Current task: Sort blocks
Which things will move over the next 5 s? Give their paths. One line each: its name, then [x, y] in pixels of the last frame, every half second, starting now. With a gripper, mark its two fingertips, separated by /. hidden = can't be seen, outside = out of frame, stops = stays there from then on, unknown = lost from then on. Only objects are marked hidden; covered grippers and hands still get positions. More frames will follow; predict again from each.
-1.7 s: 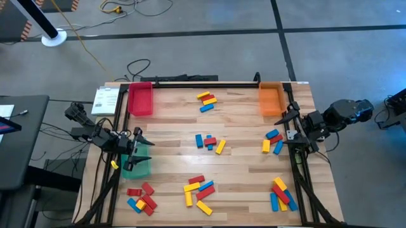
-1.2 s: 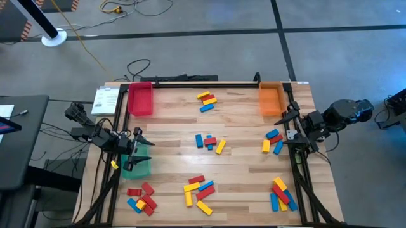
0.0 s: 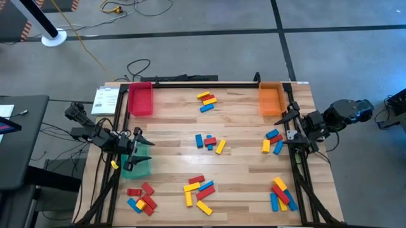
robot's right gripper: [281, 144]/[274, 126] [281, 144]/[274, 126] [281, 144]/[274, 126] [281, 143]/[274, 125] [287, 137]/[280, 117] [284, 133]/[277, 112] [245, 125]/[247, 106] [223, 138]/[224, 122] [215, 145]/[215, 131] [211, 145]/[211, 132] [215, 145]/[214, 137]

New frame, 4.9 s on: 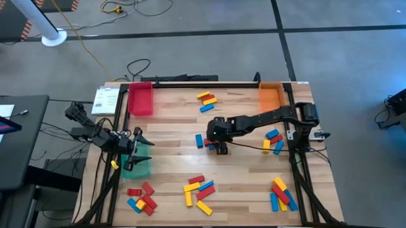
red block: [210, 141] [209, 141] [209, 137] [206, 133] [203, 129] [199, 131] [194, 133] [191, 134] [190, 132] [190, 130] [190, 128]
robot's left gripper: [155, 146]/[152, 158] [155, 146]/[152, 158] [155, 146]/[152, 158] [155, 146]/[152, 158] [155, 146]/[152, 158] [154, 144]/[151, 157] [148, 129]/[148, 142] [157, 117]/[161, 129] [180, 122]/[182, 135] [193, 125]/[194, 137] [193, 126]/[194, 133]
robot's right gripper: [213, 144]/[213, 135] [215, 142]/[214, 139] [213, 139]/[213, 135] [210, 133]/[210, 129] [210, 133]/[210, 128] [213, 142]/[212, 137] [208, 143]/[207, 138] [194, 132]/[194, 128] [193, 128]/[193, 123] stops

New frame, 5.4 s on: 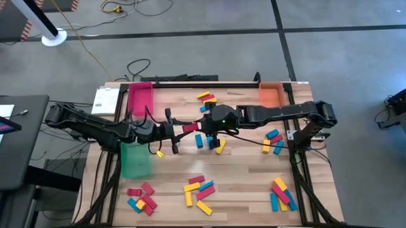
red block: [190, 127] [181, 115] [162, 99] hidden hidden hidden hidden hidden [140, 106] stops
robot's left gripper: [192, 124]/[193, 131] [181, 109]/[184, 114] [162, 94]/[166, 98] [148, 87]/[152, 91] [140, 86]/[144, 88] [142, 97]/[147, 100] [143, 93]/[148, 97] [153, 95]/[158, 99] [178, 122]/[179, 129] [194, 133]/[193, 140] [202, 133]/[201, 145]
robot's right gripper: [197, 129]/[196, 122] [203, 126]/[204, 115] [220, 149]/[219, 138] [231, 166]/[231, 155] [236, 171]/[236, 160] [235, 172]/[235, 161] [228, 173]/[228, 162] stops

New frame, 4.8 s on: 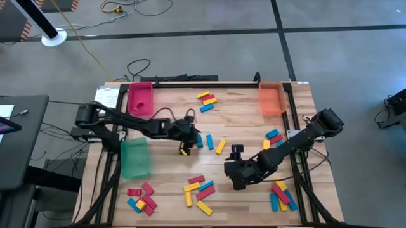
blue block: [199, 141] [199, 141] [199, 141] [199, 141] hidden hidden [207, 131] [198, 127] [193, 118] stops
robot's left gripper: [201, 134]/[200, 142] [201, 137]/[197, 151] [203, 134]/[197, 146] [204, 136]/[197, 147] [200, 141]/[197, 144] [205, 137]/[202, 141] [212, 130]/[209, 136] [201, 125]/[199, 131] [198, 115]/[196, 122] stops
robot's right gripper: [226, 171]/[226, 160] [226, 172]/[226, 161] [226, 172]/[225, 160] [225, 171]/[224, 160] [225, 171]/[224, 160] [223, 167]/[224, 156] [218, 163]/[219, 152] [206, 146]/[208, 134] [200, 123]/[203, 111] [195, 122]/[197, 109] [194, 129]/[195, 116]

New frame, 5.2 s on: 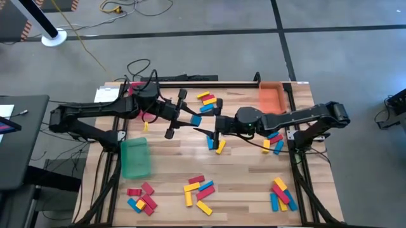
blue block: [195, 120] [198, 119] [204, 121] [226, 103] hidden hidden hidden hidden hidden hidden hidden
robot's left gripper: [202, 118]/[199, 125] [204, 119]/[202, 126] [202, 115]/[196, 134] [191, 124]/[185, 139] [187, 131]/[183, 144] [185, 145]/[180, 157] [185, 156]/[178, 168] [184, 159]/[177, 171] [182, 160]/[175, 172] [182, 173]/[173, 185] [183, 175]/[174, 187]
robot's right gripper: [193, 128]/[195, 115] [195, 122]/[196, 116] [202, 124]/[203, 119] [227, 106]/[229, 102] [251, 93]/[254, 90] [266, 95]/[270, 93] [268, 100]/[272, 98] [266, 105]/[273, 102] [265, 103]/[272, 100] [261, 99]/[269, 96] [253, 104]/[260, 99]

